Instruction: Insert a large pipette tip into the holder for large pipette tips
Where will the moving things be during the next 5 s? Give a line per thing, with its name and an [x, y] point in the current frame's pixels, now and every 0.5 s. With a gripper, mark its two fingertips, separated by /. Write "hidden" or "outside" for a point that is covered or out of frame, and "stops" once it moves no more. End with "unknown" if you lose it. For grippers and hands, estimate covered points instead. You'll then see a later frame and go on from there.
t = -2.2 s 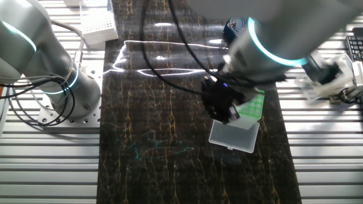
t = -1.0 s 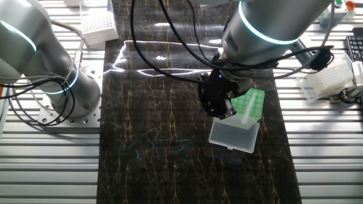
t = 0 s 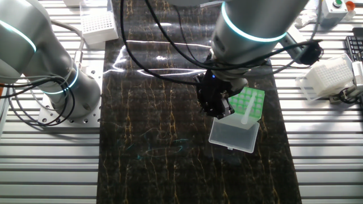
gripper: [203, 112]/[203, 112] [203, 112]/[203, 112] [203, 112]/[203, 112] [203, 112]/[203, 112] [201, 109]/[205, 115] [204, 113]/[207, 119] [209, 118]/[213, 125] [217, 119]/[221, 125] [219, 123]/[223, 129] [226, 129]/[226, 130] [229, 129]/[229, 129]

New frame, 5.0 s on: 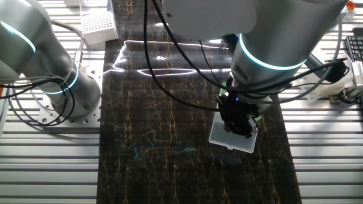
gripper: [229, 129]/[229, 129] [233, 127]/[233, 127] [239, 121]/[239, 121] [232, 130]/[232, 130] [237, 132]/[237, 132] [238, 130]/[238, 130] [243, 123]/[243, 123] [243, 114]/[243, 114] [239, 105]/[239, 105] [237, 104]/[238, 105] [233, 106]/[238, 112]

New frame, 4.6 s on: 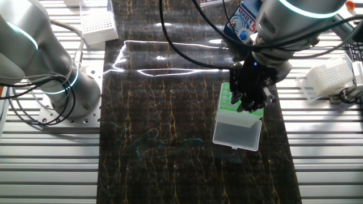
gripper: [237, 105]/[237, 106] [233, 107]/[238, 113] [236, 108]/[241, 114] [237, 109]/[242, 114] [237, 111]/[242, 116] [239, 113]/[241, 115] [239, 113]/[241, 115] [238, 110]/[240, 113] [236, 108]/[236, 109] [236, 108]/[236, 108] [236, 104]/[242, 110]

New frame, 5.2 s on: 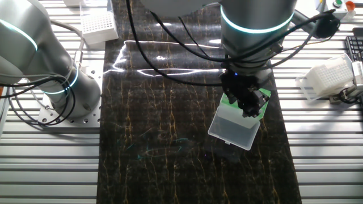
translucent large pipette tip: hidden hidden hidden hidden hidden [255, 101] [256, 101] [256, 100] [257, 100] [257, 99] [255, 93]
green tip holder box with clear lid: [240, 113] [240, 113] [240, 113] [242, 112] [242, 111] [243, 111] [243, 111] [243, 111] [246, 111] stops
gripper: [234, 103]/[245, 113] [240, 108]/[246, 114] [239, 109]/[244, 113] [241, 109]/[243, 111] [242, 107]/[244, 109] [244, 104]/[246, 107] [244, 103]/[246, 105] [243, 101]/[245, 103] [245, 101]/[247, 104] [243, 100]/[245, 102] [242, 91]/[243, 94]

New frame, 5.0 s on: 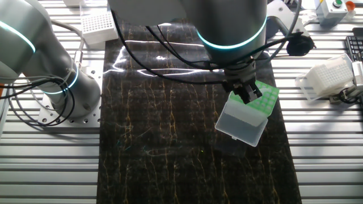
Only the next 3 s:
gripper: [242, 91]/[243, 94] [241, 91]/[243, 94] [242, 93]/[244, 95] [241, 91]/[246, 96] [229, 79]/[238, 92] [224, 77]/[224, 79] [220, 70]/[220, 70]

